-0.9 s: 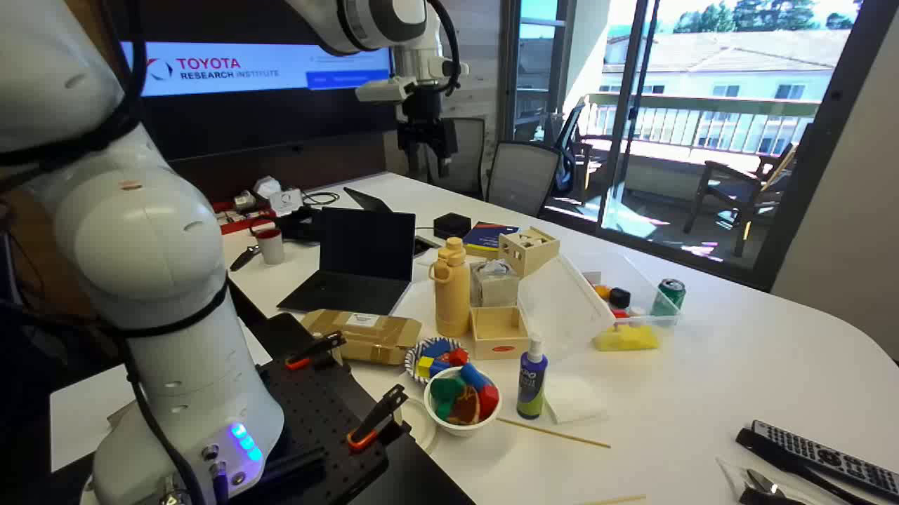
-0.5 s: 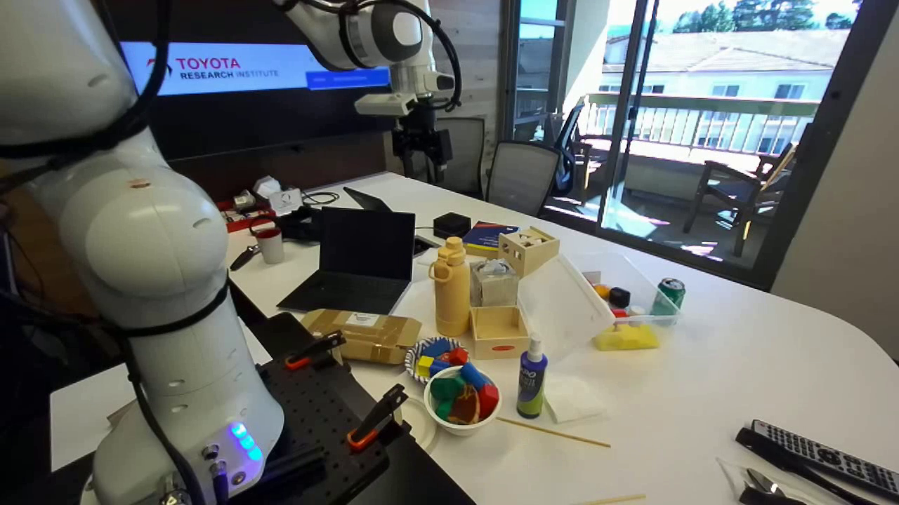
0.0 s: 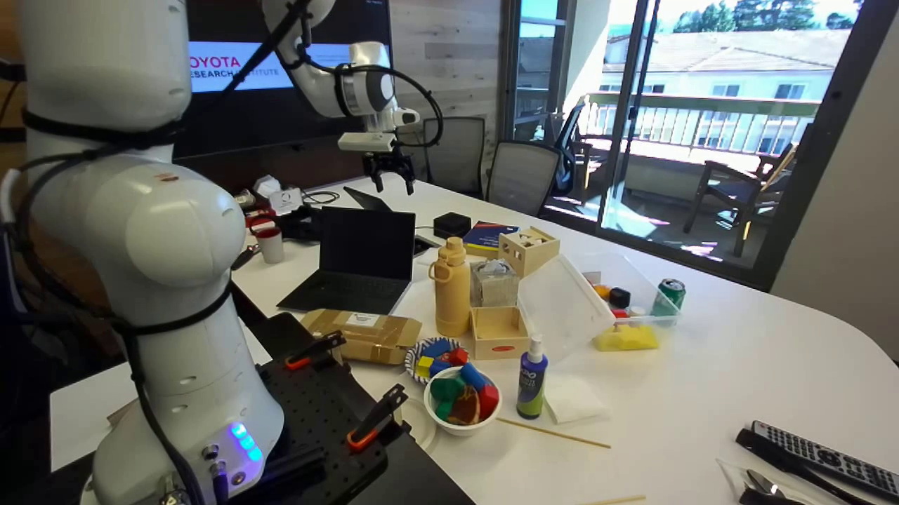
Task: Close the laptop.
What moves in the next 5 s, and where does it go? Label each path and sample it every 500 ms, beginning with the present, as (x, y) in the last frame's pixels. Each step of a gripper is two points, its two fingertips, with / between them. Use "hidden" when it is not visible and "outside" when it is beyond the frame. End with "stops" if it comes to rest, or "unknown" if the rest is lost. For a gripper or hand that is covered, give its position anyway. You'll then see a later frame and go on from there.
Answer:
silver laptop: (355, 262) (355, 262) (355, 262) (355, 262) (354, 264) (351, 269) (347, 279) (345, 287) stops
gripper: (410, 193)/(382, 191) (406, 196)/(382, 195) (413, 202)/(390, 201) (405, 217)/(382, 216) (398, 219)/(373, 218) (390, 239)/(363, 236) (385, 265)/(358, 262) (386, 280)/(362, 276) (390, 292)/(366, 288) (389, 293)/(367, 287) (398, 270)/(376, 263)

